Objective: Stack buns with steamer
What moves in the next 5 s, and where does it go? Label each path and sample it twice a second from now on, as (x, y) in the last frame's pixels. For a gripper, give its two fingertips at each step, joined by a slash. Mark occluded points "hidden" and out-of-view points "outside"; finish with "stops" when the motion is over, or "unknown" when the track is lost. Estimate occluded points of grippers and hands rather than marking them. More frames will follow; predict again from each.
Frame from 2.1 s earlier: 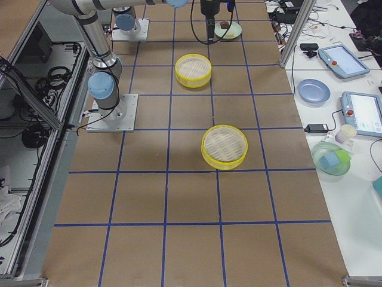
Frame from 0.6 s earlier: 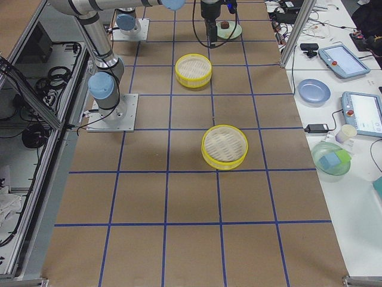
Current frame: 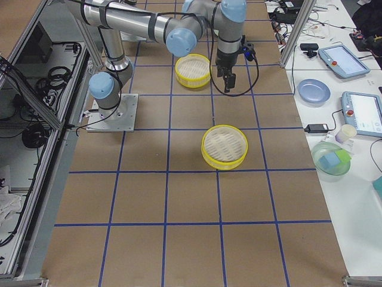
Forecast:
yellow steamer tray: (224, 147) (224, 147) (224, 147) (224, 147) (223, 141) (218, 127) (208, 84) (205, 75) (204, 71) (205, 69) (203, 64)
left gripper: (228, 92)/(227, 87) (232, 124)/(231, 118) (237, 156)/(235, 150) (236, 170)/(235, 166) (231, 163)/(230, 160) (226, 148)/(226, 145) (213, 102)/(213, 99) (209, 91)/(208, 88) (206, 86)/(206, 83) (207, 85)/(207, 82) (206, 76)/(206, 74)
right gripper: outside outside (228, 33)/(228, 29) (230, 30)/(230, 27) (231, 28)/(230, 25) (226, 32)/(226, 29) (204, 50)/(204, 47) (199, 59)/(199, 56) (198, 62)/(198, 58) (200, 52)/(200, 48) (212, 33)/(212, 29)

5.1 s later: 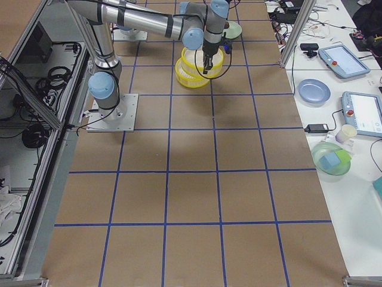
yellow steamer tray: (202, 62) (199, 61) (196, 60) (193, 60) stops
brown bun: (224, 25) (224, 25) (225, 25) (227, 21) (225, 17) (224, 13) (216, 21) (208, 29) (202, 39) (202, 50) (201, 62)
left gripper: (206, 74)/(206, 71) (204, 72)/(204, 70) (202, 71)/(202, 69) (201, 72)/(201, 69) (201, 73)/(201, 70) (201, 74)/(201, 70) (204, 65)/(204, 61) (207, 56)/(207, 52) (208, 48)/(208, 45) (207, 45)/(207, 42) (205, 42)/(205, 39)
right gripper: (216, 28)/(216, 25) (220, 27)/(220, 24) (225, 26)/(225, 23) (227, 22)/(227, 19) (225, 18)/(225, 15) (224, 14)/(224, 11) (216, 22)/(216, 19) (208, 30)/(208, 27) (202, 35)/(202, 32) (203, 33)/(203, 29) (203, 30)/(203, 26)

